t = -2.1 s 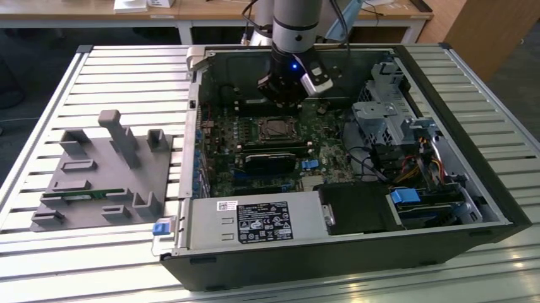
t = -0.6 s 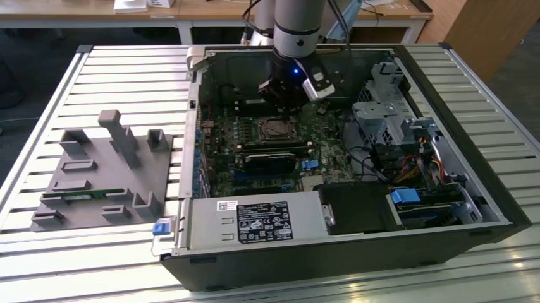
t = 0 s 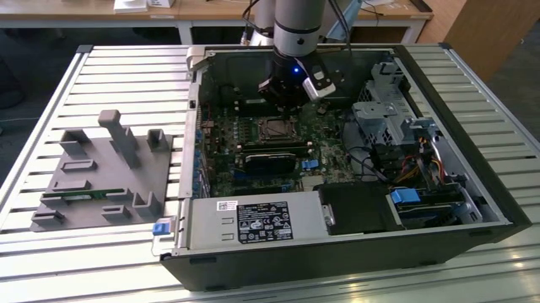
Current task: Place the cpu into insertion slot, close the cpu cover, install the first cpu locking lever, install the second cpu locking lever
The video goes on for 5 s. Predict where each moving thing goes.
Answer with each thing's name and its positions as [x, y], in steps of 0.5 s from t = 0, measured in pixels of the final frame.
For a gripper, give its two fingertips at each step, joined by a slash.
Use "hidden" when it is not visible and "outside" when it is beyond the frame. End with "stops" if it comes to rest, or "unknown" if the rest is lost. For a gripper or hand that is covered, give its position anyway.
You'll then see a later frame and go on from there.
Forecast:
gripper: [285, 122]/[284, 122] [285, 119]/[284, 119] [286, 122]/[285, 122] [287, 125]/[286, 125] [287, 128]/[286, 128] [287, 127]/[287, 127] [288, 127]/[287, 127] [289, 132]/[288, 132] [288, 133]/[287, 133] stops

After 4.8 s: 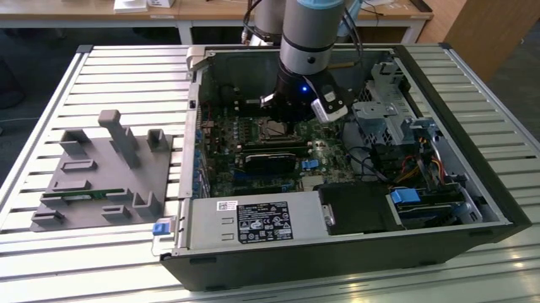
gripper: [289, 136]/[288, 136] [286, 137]/[285, 137] [278, 137]/[277, 137] [276, 138]/[275, 138] [276, 139]/[275, 139] [274, 140]/[274, 140] [270, 141]/[270, 141] [269, 141]/[268, 141] stops

